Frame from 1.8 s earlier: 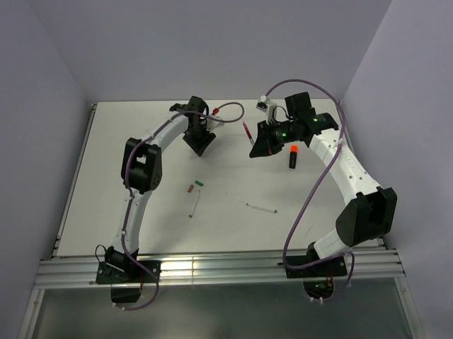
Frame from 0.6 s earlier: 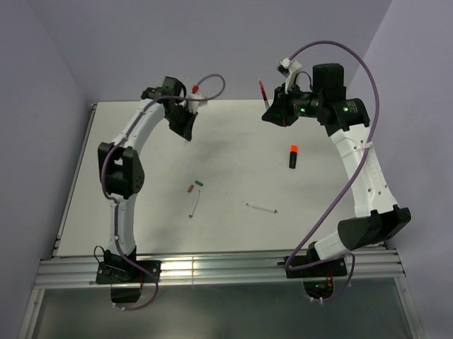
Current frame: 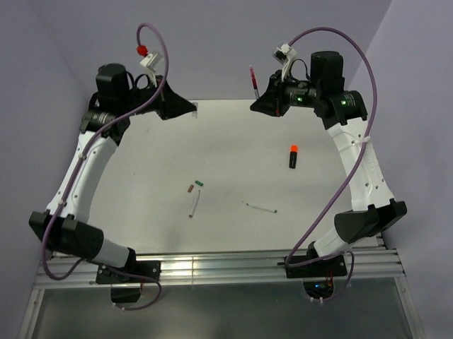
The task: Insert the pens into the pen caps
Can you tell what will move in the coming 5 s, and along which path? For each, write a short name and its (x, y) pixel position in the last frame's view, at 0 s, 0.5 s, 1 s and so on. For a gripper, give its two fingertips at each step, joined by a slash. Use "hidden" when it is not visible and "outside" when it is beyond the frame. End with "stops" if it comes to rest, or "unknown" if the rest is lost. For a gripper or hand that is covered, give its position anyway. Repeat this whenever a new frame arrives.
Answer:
red pen: (256, 90) (231, 124) (218, 132) (212, 134) (210, 133) (208, 127) (206, 119) (204, 119) (201, 126) (200, 131) (202, 135)
clear pen cap: (195, 110) (188, 101) (191, 103) (195, 107) (196, 108) (194, 104) (194, 98) (192, 97) (187, 103) (185, 108) (187, 112)
robot's left gripper: (194, 106)/(194, 106) (186, 94)/(186, 95) (186, 96)/(186, 96) (191, 100)/(190, 100) (194, 106)/(194, 106) (191, 101)/(191, 101) (194, 102)/(194, 105) (181, 89)/(182, 99) (181, 85)/(182, 95) (184, 92)/(184, 92) (186, 100)/(186, 100)
robot's right gripper: (250, 107)/(251, 106) (225, 149)/(226, 148) (218, 151)/(219, 150) (212, 153)/(212, 151) (211, 150)/(212, 149) (208, 143)/(208, 142) (203, 132)/(204, 130) (201, 134)/(202, 133) (198, 144)/(199, 143) (197, 146)/(198, 144) (201, 151)/(201, 150)

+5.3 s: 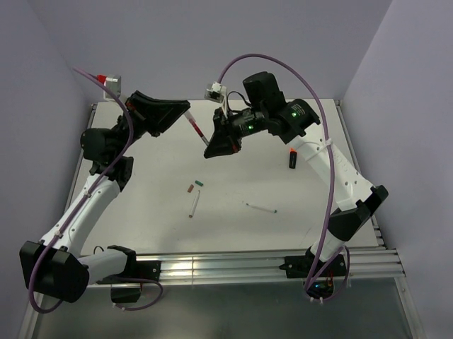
red pen: (205, 138) (208, 144) (210, 149) (213, 153) (216, 156) (219, 158) (213, 153) (206, 147) (205, 146) stops
clear pen cap: (189, 116) (192, 122) (195, 127) (197, 132) (200, 135) (204, 138) (201, 133) (197, 127) (196, 126) stops
robot's left gripper: (189, 104)/(189, 104) (191, 112)/(191, 113) (194, 117)/(194, 117) (198, 123)/(198, 123) (201, 125)/(201, 125) (205, 127)/(205, 127) (204, 121)/(204, 121) (197, 114)/(197, 114) (196, 113)/(196, 114) (195, 112)/(195, 112) (194, 110)/(194, 110)
robot's right gripper: (203, 155)/(204, 154) (207, 161)/(207, 160) (210, 165)/(210, 164) (214, 170)/(215, 169) (217, 172)/(217, 171) (220, 174)/(220, 173) (214, 171)/(215, 170) (206, 165)/(206, 164) (205, 165)/(206, 163) (205, 164)/(206, 163) (201, 162)/(203, 155)

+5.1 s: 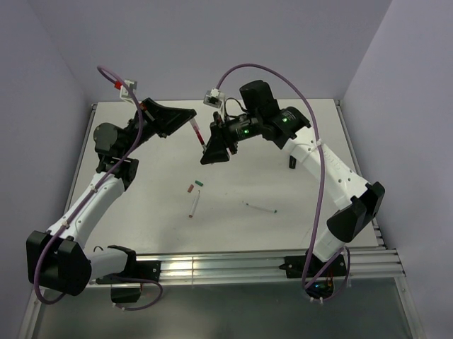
red pen: (202, 143) (204, 147) (207, 152) (217, 153) (242, 155) (267, 156) (279, 156) (283, 156) stops
clear pen cap: (193, 124) (195, 127) (199, 132) (200, 133) hidden hidden hidden hidden hidden hidden hidden
robot's left gripper: (194, 111)/(194, 111) (196, 116)/(196, 116) (201, 121)/(201, 121) (201, 121)/(202, 122) (173, 112)/(185, 109) (166, 122)/(182, 114) (167, 124)/(183, 116) stops
robot's right gripper: (201, 161)/(203, 153) (201, 148)/(204, 141) (200, 144)/(202, 141) (201, 144)/(201, 144) (238, 141)/(238, 141) (271, 150)/(271, 150) (276, 146)/(276, 146) (280, 148)/(280, 148) (283, 149)/(283, 149) (281, 150)/(281, 150) (281, 153)/(281, 153)

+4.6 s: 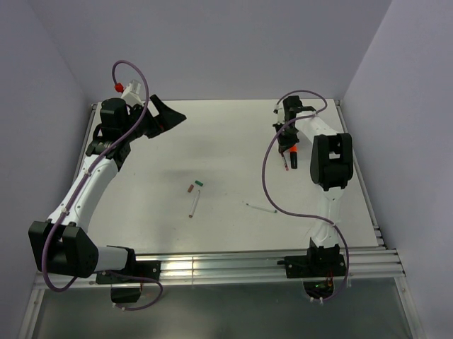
white marker with green tip: (261, 208) (261, 208) (261, 208) (261, 208) (261, 208) (261, 208) (261, 208) (255, 199) (244, 183) (234, 166) (231, 160)
robot's left gripper: (169, 124)/(184, 116) (169, 125)/(184, 116) (169, 125)/(184, 117) (169, 128)/(186, 128) (231, 163)/(236, 176) (253, 195)/(252, 205) (254, 200)/(253, 209) (249, 207)/(248, 209) (227, 191)/(226, 193) (220, 159)/(220, 161) (222, 154)/(221, 156)
robot's right gripper: (281, 152)/(281, 152) (280, 153)/(282, 153) (277, 153)/(283, 153) (270, 141)/(289, 139) (293, 129)/(310, 130) (299, 138)/(316, 137) (300, 142)/(318, 139) (301, 139)/(319, 135) (291, 135)/(307, 133) (251, 169)/(258, 167) (240, 178)/(242, 177)

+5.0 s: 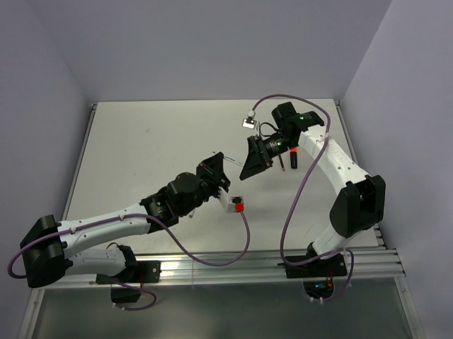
white marker with green tip: (231, 160) (232, 165) (232, 166) (232, 166) (256, 129) (262, 127) (268, 126) (271, 125) (272, 123) (263, 128) (247, 141)
robot's left gripper: (222, 154)/(221, 156) (223, 158)/(223, 160) (224, 160)/(223, 162) (225, 156)/(222, 168) (201, 146)/(204, 159) (191, 163)/(190, 171) (197, 174)/(195, 182) (199, 181)/(196, 188) (199, 180)/(199, 182) (191, 134)/(191, 136) (194, 132)/(194, 134)
robot's right gripper: (240, 178)/(242, 177) (239, 179)/(240, 178) (239, 179)/(240, 179) (240, 180)/(240, 179) (259, 145)/(260, 145) (268, 140)/(270, 140) (273, 139)/(275, 139) (273, 140)/(274, 140) (273, 140)/(275, 140) (270, 137)/(271, 136) (242, 164)/(243, 162)

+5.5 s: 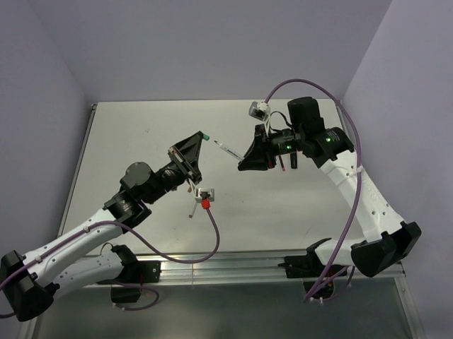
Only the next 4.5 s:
white marker with green tip: (232, 153) (230, 153) (228, 154) (226, 152) (222, 136) (226, 121) (225, 109) (219, 112) (213, 114) (212, 116)
green pen cap: (205, 136) (209, 139) (210, 142) (209, 140) (206, 123) (211, 104) (211, 91) (205, 93) (198, 96) (198, 97)
robot's left gripper: (201, 134)/(202, 135) (206, 137)/(206, 138) (208, 140)/(208, 141) (208, 140)/(207, 141) (216, 139)/(212, 144) (200, 123)/(205, 137) (195, 115)/(202, 123) (204, 105)/(208, 111) (206, 103)/(209, 107) (211, 105)/(211, 106)
robot's right gripper: (238, 167)/(238, 165) (237, 168)/(237, 166) (236, 168)/(237, 166) (231, 166)/(232, 164) (225, 152)/(225, 150) (228, 135)/(229, 133) (226, 125)/(227, 123) (218, 126)/(218, 124) (213, 132)/(212, 131) (211, 134)/(210, 133)

